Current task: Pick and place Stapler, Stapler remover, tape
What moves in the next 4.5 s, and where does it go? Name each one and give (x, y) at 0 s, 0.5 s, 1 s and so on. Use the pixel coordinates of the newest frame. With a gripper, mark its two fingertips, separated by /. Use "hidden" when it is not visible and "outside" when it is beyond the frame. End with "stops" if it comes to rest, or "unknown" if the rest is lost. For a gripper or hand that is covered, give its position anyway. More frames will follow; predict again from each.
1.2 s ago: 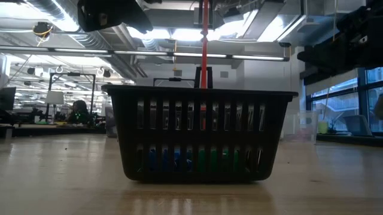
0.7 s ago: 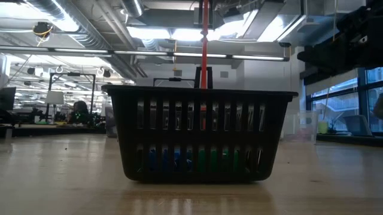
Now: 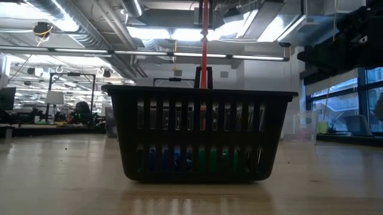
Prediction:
robot's left gripper: outside outside outside (104, 8)/(94, 1) (94, 15)/(86, 11) (97, 32)/(90, 28) (95, 29)/(87, 25) stops

